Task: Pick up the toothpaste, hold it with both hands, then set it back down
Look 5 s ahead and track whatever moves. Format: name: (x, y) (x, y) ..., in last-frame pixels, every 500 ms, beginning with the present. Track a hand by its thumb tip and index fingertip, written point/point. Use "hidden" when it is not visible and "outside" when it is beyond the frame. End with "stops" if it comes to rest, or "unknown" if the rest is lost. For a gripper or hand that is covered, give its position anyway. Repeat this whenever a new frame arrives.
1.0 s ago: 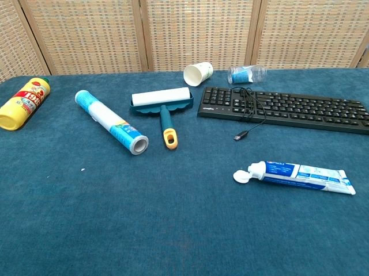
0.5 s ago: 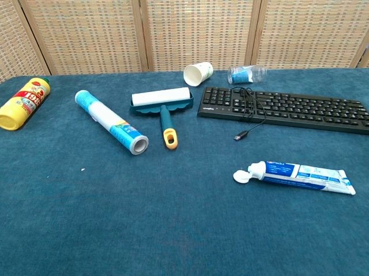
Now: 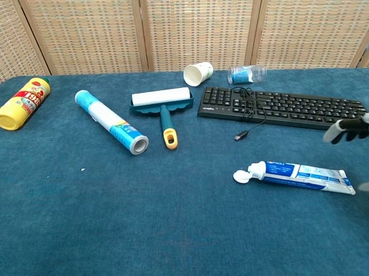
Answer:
blue and white toothpaste tube: (299, 176) (299, 176) (299, 176) (301, 173) (299, 161) (289, 123) (260, 68) (219, 35) (186, 18) (176, 9) (175, 15)
left robot hand: outside outside outside outside outside outside (0, 0)/(23, 0) (4, 0)/(65, 6) (42, 0)/(106, 2) (51, 0)/(112, 0) (60, 0)/(123, 0)
right robot hand: (359, 187)/(325, 140) (325, 188)/(304, 154) (315, 191)/(298, 163) (316, 187)/(306, 164) (313, 174)/(306, 151) (304, 137)/(298, 111) (276, 82)/(270, 55) (236, 48)/(234, 21) (203, 30)/(202, 3) (191, 18)/(190, 0) (189, 25)/(188, 0)

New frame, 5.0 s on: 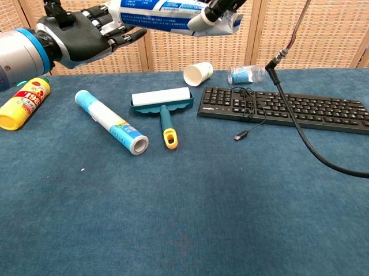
blue and white toothpaste tube: (175, 15) (175, 32) (182, 33) (191, 33) (203, 39) (206, 39) (203, 37) (210, 38) (243, 54) (260, 98) (238, 138)
left robot hand: (60, 0)/(123, 0) (72, 0)/(130, 0) (97, 0)/(151, 0) (123, 0)/(167, 0) (147, 0)/(183, 1) (164, 0)/(191, 5) (167, 0)/(189, 2) (156, 0)/(179, 1) (100, 0)/(125, 0) (54, 25)/(63, 9) (24, 64)/(28, 24)
right robot hand: (189, 25)/(188, 0) (193, 44)/(191, 17) (200, 46)/(196, 18) (200, 48)/(194, 17) (199, 50)/(191, 18) (200, 52)/(190, 20) (196, 50)/(185, 19) (203, 49)/(193, 20) (238, 63)/(228, 37) (253, 107)/(244, 85) (250, 151)/(222, 102)

